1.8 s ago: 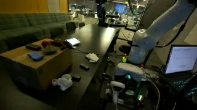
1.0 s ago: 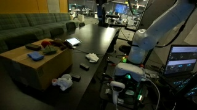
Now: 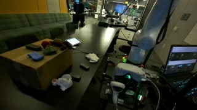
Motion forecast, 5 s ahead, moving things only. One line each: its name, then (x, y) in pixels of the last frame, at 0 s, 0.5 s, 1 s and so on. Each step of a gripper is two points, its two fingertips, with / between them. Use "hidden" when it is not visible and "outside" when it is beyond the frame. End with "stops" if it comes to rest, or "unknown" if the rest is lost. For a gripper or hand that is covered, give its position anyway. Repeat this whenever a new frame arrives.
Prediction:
brown plush animal: (61, 44) (61, 44) (61, 44) (61, 44) (61, 44) (61, 44) (61, 44) (61, 44) (61, 44) (62, 42) (66, 39)
gripper: (81, 27)/(77, 29) (68, 27)/(63, 29) (61, 31)/(56, 33) (61, 36)/(55, 39) (63, 39)/(58, 42) (62, 41)/(58, 43) (62, 41)/(58, 43) (61, 40)/(58, 43) (62, 44)/(58, 47) (63, 43)/(62, 45) (65, 39)/(65, 40)

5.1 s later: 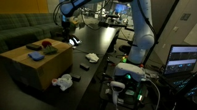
brown plush animal: (67, 38) (75, 40) (79, 45) (80, 48) (80, 54) (80, 58) stops
gripper: (67, 39)/(66, 39) (75, 41)/(74, 41) (80, 46)/(79, 46) (81, 49)/(80, 49) (83, 48)/(80, 50) (87, 48)/(82, 50) (90, 50)/(85, 53) (90, 51)/(85, 53) (90, 52)/(85, 53) (95, 55)/(90, 57) (98, 60)/(93, 63)

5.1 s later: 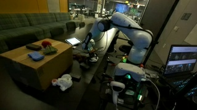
white crumpled cloth: (93, 58) (91, 56) (88, 54) (84, 49) (78, 39) (72, 38) (65, 39) (57, 41) stops
gripper: (97, 59)/(92, 62) (94, 58)/(92, 59) (92, 56)/(91, 56) (88, 47)/(87, 48) (83, 37)/(82, 37) (75, 27)/(73, 27) (67, 30)/(65, 31) (61, 39)/(60, 40) (61, 40)/(59, 41) (59, 34)/(53, 37) (53, 33)/(45, 36)

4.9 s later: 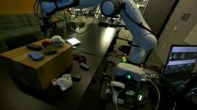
red and green plush radish: (49, 48) (49, 48) (49, 48) (49, 48) (49, 48) (48, 47) (49, 42) (53, 31) (63, 31) (74, 39) (83, 54)
gripper: (54, 32)/(47, 35) (50, 35)/(43, 39) (49, 40)/(43, 43) (50, 43)/(43, 47) (49, 44)/(45, 46) (48, 44)/(48, 44) (49, 37)/(49, 37) (53, 26)/(52, 26) (63, 28)/(62, 28) (74, 35)/(74, 35) (84, 49)/(84, 50)

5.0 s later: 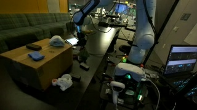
red and green plush radish: (83, 54) (87, 59) (89, 60) stops
gripper: (84, 49)/(84, 50) (88, 54)/(87, 55) (91, 56)/(90, 56) (92, 57)/(91, 57) (91, 56)/(89, 57) (87, 51)/(82, 54) (84, 53)/(79, 56) (84, 58)/(79, 61) (86, 62)/(82, 65) (86, 64)/(82, 67) (86, 64)/(83, 67)

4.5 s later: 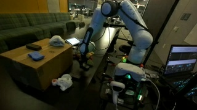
black whiteboard eraser: (84, 67) (84, 67) (84, 68) (84, 68) (83, 69) (83, 70) (82, 62) (80, 53) (71, 47) (63, 46) (59, 47)
gripper: (86, 63)/(82, 67) (86, 64)/(83, 67) (84, 65)/(81, 68) (84, 67)/(81, 70) (84, 68)/(81, 70) (84, 68)/(82, 70) (84, 62)/(82, 64) (82, 52)/(80, 54) (72, 45)/(69, 47) (61, 44)/(58, 47) (55, 46)/(52, 48)

